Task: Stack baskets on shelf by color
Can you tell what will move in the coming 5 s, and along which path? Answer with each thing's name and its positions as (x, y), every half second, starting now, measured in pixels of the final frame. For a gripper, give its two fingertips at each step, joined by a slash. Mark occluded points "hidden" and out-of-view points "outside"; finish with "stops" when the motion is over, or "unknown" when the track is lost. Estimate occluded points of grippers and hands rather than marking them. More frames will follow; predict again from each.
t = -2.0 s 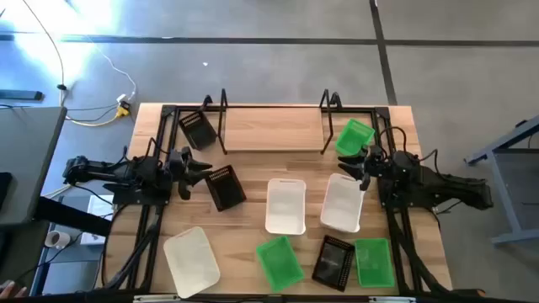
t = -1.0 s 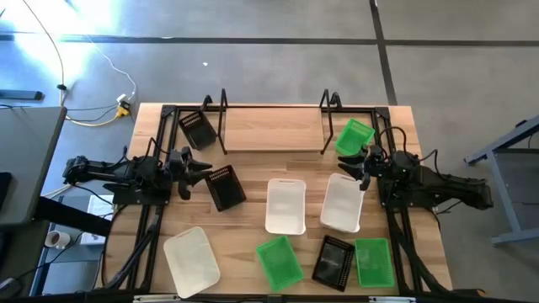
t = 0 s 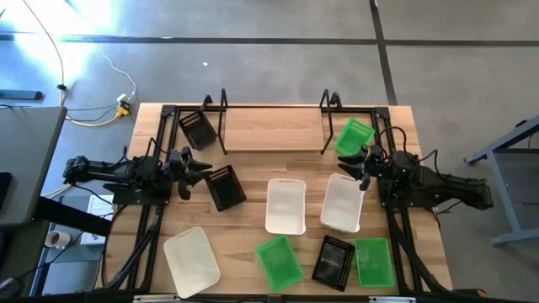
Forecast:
robot's left gripper: (213, 168)/(213, 173) (213, 168)/(213, 173) (212, 165)/(211, 168) (212, 165)/(211, 168) (210, 161)/(208, 164) (208, 162)/(206, 167) (224, 177)/(224, 182) (231, 197)/(233, 203) (232, 203)/(234, 209) (230, 203)/(233, 209) (234, 207)/(234, 208)

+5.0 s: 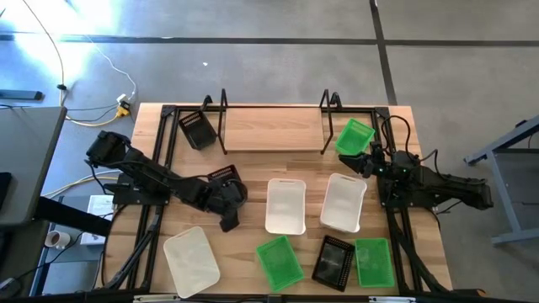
black slotted basket: (227, 187) (248, 187) (249, 150) (246, 140) (242, 131) (241, 128) stops
robot's left gripper: (234, 207)/(234, 208) (250, 206)/(250, 206) (248, 169)/(248, 169) (245, 150)/(245, 150) (242, 148)/(242, 148) (241, 144)/(241, 144) (240, 143)/(240, 144) (240, 142)/(240, 145) (239, 139)/(240, 146) (246, 135)/(247, 142) (251, 144)/(251, 151)
robot's right gripper: (338, 158)/(338, 156) (338, 158)/(338, 156) (338, 158)/(338, 156) (339, 158)/(338, 156) (339, 158)/(338, 156) (339, 157)/(338, 156) (339, 157)/(338, 156) (339, 157)/(338, 156) (339, 157)/(339, 156) (348, 155)/(347, 153) (350, 170)/(351, 168)

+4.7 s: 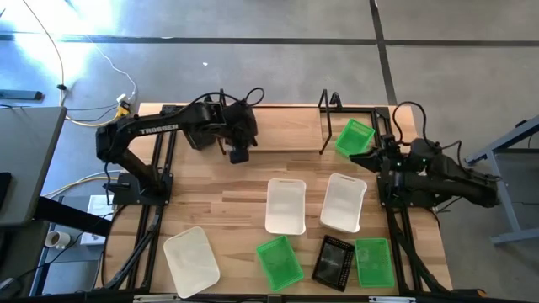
green plastic basket: (374, 263) (374, 263) (374, 263) (374, 263) (374, 263) (374, 263) (374, 263) (374, 263) (374, 265) (377, 276) (348, 252)
robot's left gripper: (250, 136)/(250, 143) (249, 147)/(249, 155) (240, 146)/(240, 154) stops
robot's right gripper: (349, 159)/(349, 157) (350, 180)/(351, 178) (350, 222)/(353, 218) (365, 258)/(368, 253) (375, 279)/(377, 271) (377, 288)/(377, 279) (375, 291)/(374, 282) (375, 293)/(373, 284) (375, 290)/(375, 289) (379, 301)/(379, 301) (351, 279)/(351, 279)

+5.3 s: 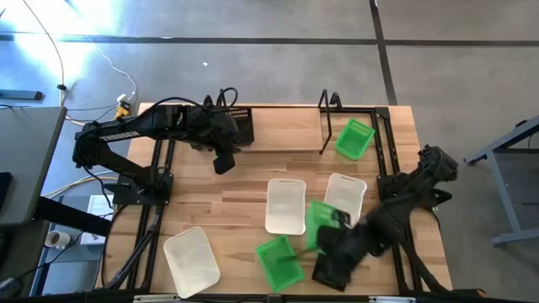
green plastic basket: (323, 226) (301, 172) (303, 147) (306, 125) (306, 125) (309, 124) (308, 126) (307, 128) stops
robot's right gripper: (323, 249)/(323, 249) (298, 194)/(298, 194) (301, 155)/(301, 155) (304, 146)/(304, 146) (308, 145)/(308, 145) (307, 143)/(307, 143) (308, 145)/(308, 145) (310, 145)/(310, 142) (307, 146)/(308, 143) (304, 161)/(304, 158) (300, 159)/(300, 156)

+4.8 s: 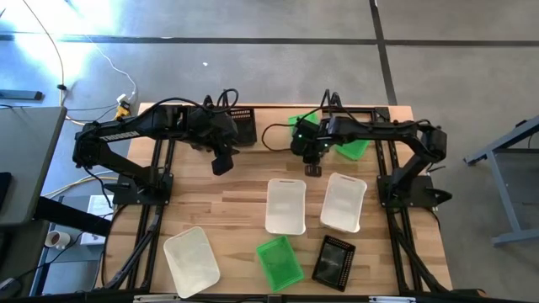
robot's left gripper: (238, 145)/(239, 152) (238, 143)/(239, 150) (238, 141)/(239, 148) (239, 161)/(240, 168) (242, 190)/(242, 198) (258, 208)/(257, 221) (272, 217)/(270, 230) (274, 222)/(271, 233) (278, 226)/(275, 237) (275, 228)/(273, 237) (274, 231)/(274, 234)
robot's right gripper: (303, 162)/(303, 159) (299, 153)/(300, 150) (295, 154)/(296, 151) (297, 154)/(298, 152) (300, 167)/(302, 165) (306, 177)/(308, 174) stops

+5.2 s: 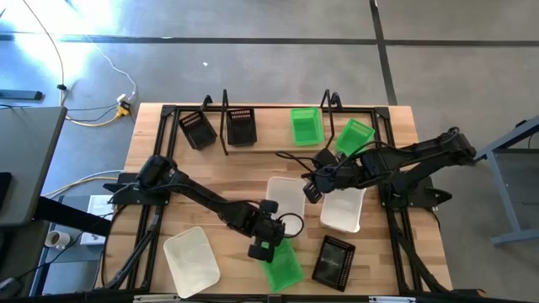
white plastic basket: (285, 205) (284, 194) (284, 172) (280, 145) (275, 124) (273, 118) (273, 119) (274, 120) stops
robot's left gripper: (274, 231)/(274, 232) (272, 225)/(272, 225) (272, 199)/(272, 199) (273, 171)/(273, 171) (269, 148)/(269, 148) (266, 142)/(266, 142) stops
robot's right gripper: (308, 177)/(310, 175) (308, 176)/(310, 173) (311, 158)/(314, 155) (318, 143)/(321, 141) (321, 133)/(324, 131) (322, 130)/(325, 128) (321, 126)/(324, 125) stops

